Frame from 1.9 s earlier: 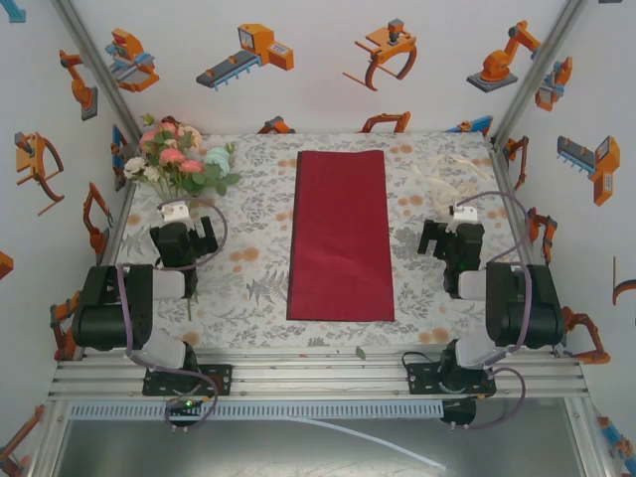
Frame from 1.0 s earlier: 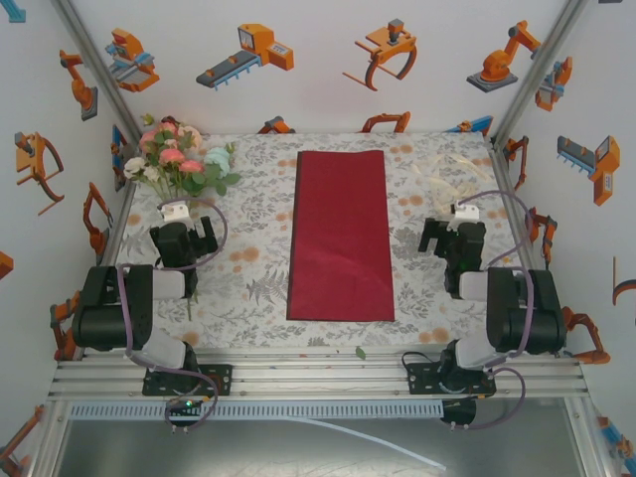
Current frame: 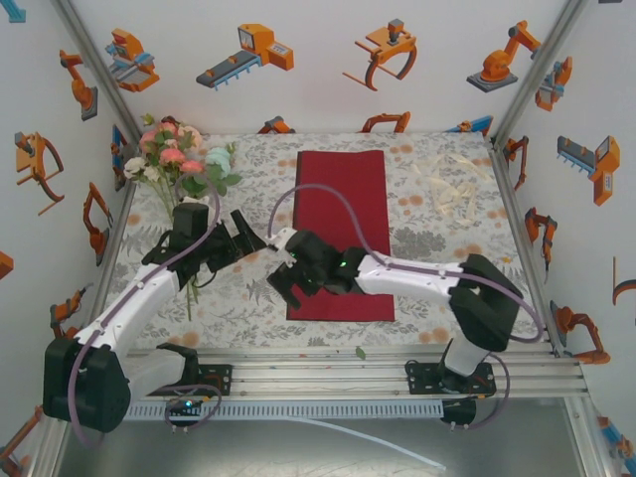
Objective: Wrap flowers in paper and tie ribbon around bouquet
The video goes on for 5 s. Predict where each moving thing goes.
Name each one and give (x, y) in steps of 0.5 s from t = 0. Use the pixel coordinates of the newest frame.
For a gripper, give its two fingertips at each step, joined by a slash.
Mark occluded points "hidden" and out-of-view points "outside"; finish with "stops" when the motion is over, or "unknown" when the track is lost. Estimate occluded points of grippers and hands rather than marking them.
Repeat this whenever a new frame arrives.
red and brown wrapping paper: (341, 237) (339, 239) (337, 238) (334, 239) (332, 240) (314, 239) (314, 226) (324, 228) (332, 214) (330, 215) (327, 220)
robot's left gripper: (227, 243)/(254, 229) (226, 254)/(253, 239) (230, 255)/(255, 240) (255, 267)/(264, 248) (271, 260)/(271, 260) (256, 259)/(256, 259) (232, 248)/(232, 248) (199, 235)/(208, 226) (274, 243)/(275, 243) (260, 252)/(260, 252) (239, 220)/(243, 218)
robot's right gripper: (278, 285)/(302, 260) (283, 304)/(295, 286) (287, 287)/(290, 282) (289, 280)/(289, 280) (289, 277)/(289, 276) (319, 267)/(319, 267) (427, 255)/(427, 255) (420, 270)/(443, 280) (400, 210)/(411, 212) (403, 246)/(403, 246) (362, 240)/(362, 240)

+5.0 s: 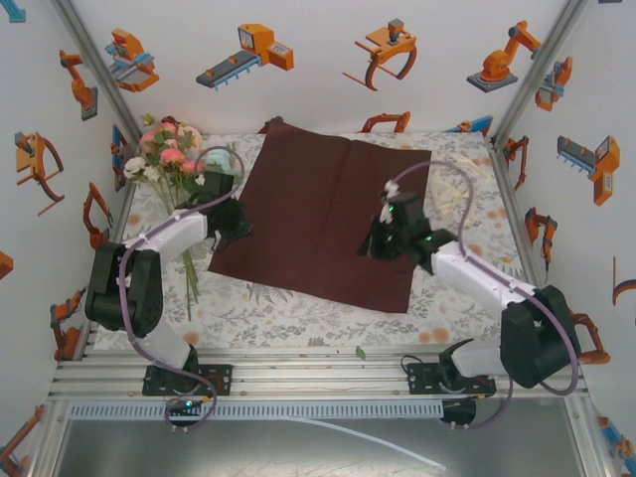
red and brown wrapping paper: (327, 220) (326, 221) (328, 240) (327, 241) (327, 241) (327, 241) (327, 241) (329, 246) (330, 252) stops
pink flower stem: (185, 204) (185, 204) (185, 204) (185, 204) (185, 204) (174, 193) (211, 151) (269, 167) (304, 182) (305, 189) (305, 189)
pale blue flower stem: (202, 199) (202, 199) (202, 199) (202, 199) (202, 199) (183, 185) (220, 137) (277, 155) (313, 172) (315, 181) (315, 181)
robot's left gripper: (240, 220)/(245, 218) (262, 243)/(262, 243) (234, 231)/(234, 231) (187, 186)/(197, 184) (178, 210)/(187, 210) (171, 195)/(175, 194) (218, 153)/(218, 153) (304, 162)/(304, 162) (299, 172)/(308, 170) (174, 163)/(189, 161) (162, 194)/(175, 191)
robot's right gripper: (364, 237)/(364, 237) (412, 220)/(412, 220) (396, 271)/(396, 271) (385, 222)/(391, 224) (378, 223)/(388, 227) stops

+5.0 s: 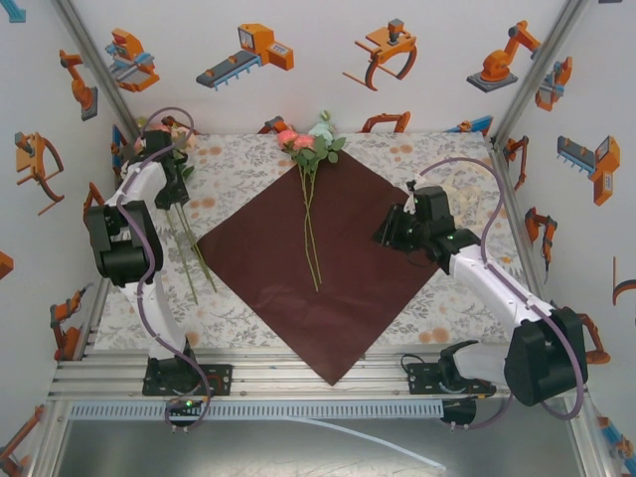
pink flower stem with bud: (168, 186) (184, 183) (240, 175) (296, 168) (328, 166) (346, 180) (362, 192) stops
peach flower stem: (181, 188) (181, 188) (181, 188) (181, 188) (181, 188) (181, 188) (180, 188) (177, 188) (177, 188) (177, 188) (179, 149)
robot's left gripper: (163, 193)/(175, 190) (168, 195)/(174, 194) (164, 182)/(164, 182) (301, 146)/(301, 146) (314, 185)/(322, 183) (198, 152)/(212, 149) (179, 195)/(191, 193) (170, 188)/(183, 186) (162, 191)/(172, 189) (168, 188)/(179, 187) (172, 163)/(172, 163)
robot's right gripper: (379, 223)/(390, 226) (380, 222)/(391, 226) (375, 211)/(390, 216) stops

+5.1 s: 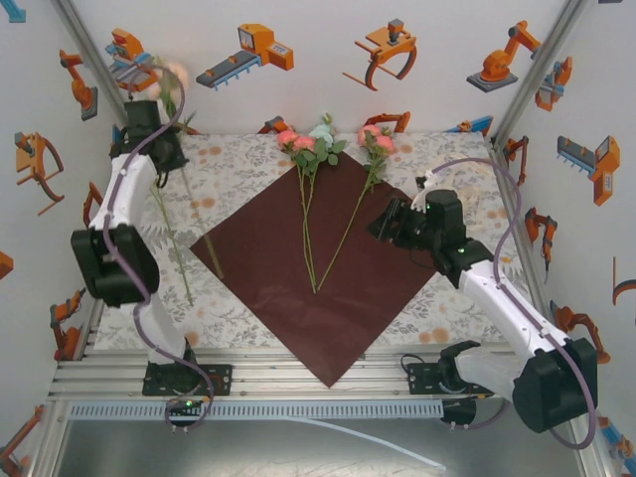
peach flower stem: (180, 143) (333, 144) (335, 172) (336, 178) stops
white flower stem: (161, 213) (161, 213) (161, 213) (161, 213) (161, 212) (160, 209) (203, 169) (256, 119) (290, 115) (310, 142) (331, 169)
robot's left gripper: (177, 148)/(177, 148) (329, 145)/(329, 145) (295, 158)/(305, 157) (143, 192)/(153, 188) (154, 196)/(160, 193) (152, 199)/(164, 196) (157, 202)/(160, 201) (182, 134)/(182, 134) (339, 140)/(339, 140) (301, 152)/(317, 149) (222, 294)/(241, 273)
robot's right gripper: (377, 212)/(394, 217) (376, 210)/(393, 215) (376, 209)/(393, 215) (371, 210)/(388, 216) (373, 212)/(390, 217) (375, 213)/(392, 218) (380, 212)/(397, 216) (379, 214)/(396, 218) (381, 213)/(399, 217) (408, 227)/(424, 238) (380, 297)/(400, 310)

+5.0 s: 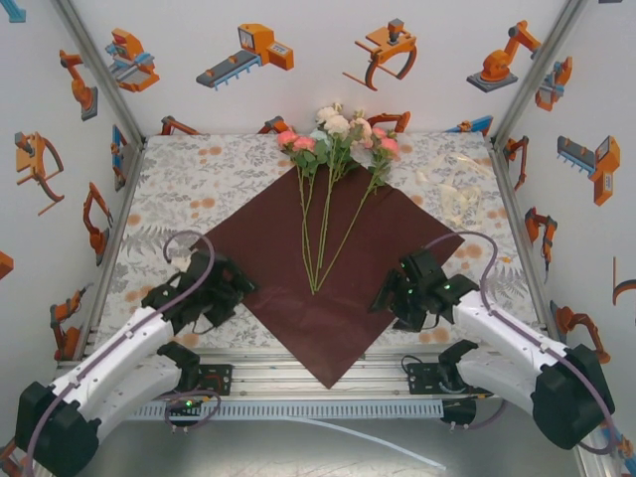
red and brown wrapping paper: (327, 259) (320, 256) (309, 247) (307, 243) (313, 239) (320, 236) (322, 234) (322, 232) (322, 235) stops
robot's left gripper: (222, 296)/(241, 275) (230, 314)/(252, 290) (297, 295)/(317, 316) (332, 320)/(339, 354) (319, 278)/(319, 278) (309, 253)/(309, 253) (278, 251)/(302, 276) (278, 274)/(279, 274) (271, 270)/(271, 270) (264, 269)/(273, 272) (261, 272)/(278, 277)
robot's right gripper: (380, 298)/(400, 311) (366, 310)/(369, 312) (362, 281)/(362, 281) (365, 277)/(365, 277) (365, 254)/(389, 255) (334, 275)/(344, 260) (343, 244)/(343, 244) (347, 237)/(354, 233) (353, 263)/(358, 260) (369, 253)/(369, 253) (354, 242)/(357, 241)

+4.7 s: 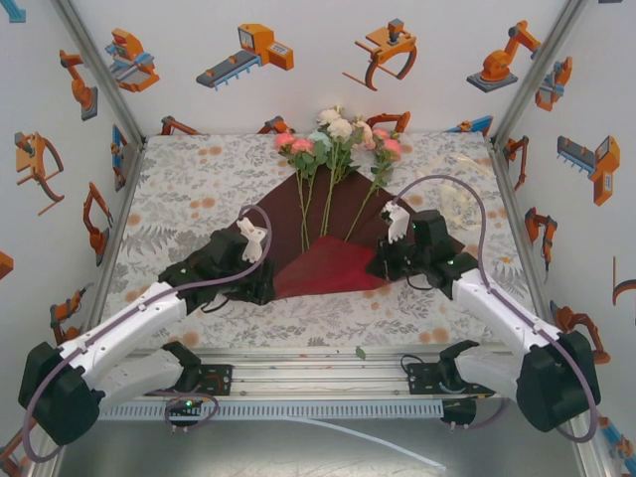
robot's left gripper: (259, 271)/(275, 276) (259, 274)/(269, 277) (243, 281)/(243, 280) (237, 276)/(254, 275) (245, 269)/(265, 270) (246, 263)/(265, 264) (242, 262)/(264, 264) (265, 246)/(278, 247) (247, 281)/(258, 280) (209, 250)/(225, 241) (154, 268)/(170, 245)
robot's right gripper: (365, 254)/(368, 253) (343, 238)/(356, 235) (347, 246)/(363, 245) (360, 260)/(371, 260) (364, 268)/(378, 270) (359, 245)/(378, 240) (323, 265)/(339, 261) (336, 274)/(351, 271) (361, 282)/(377, 280) (317, 245)/(334, 238) (298, 256)/(313, 248)

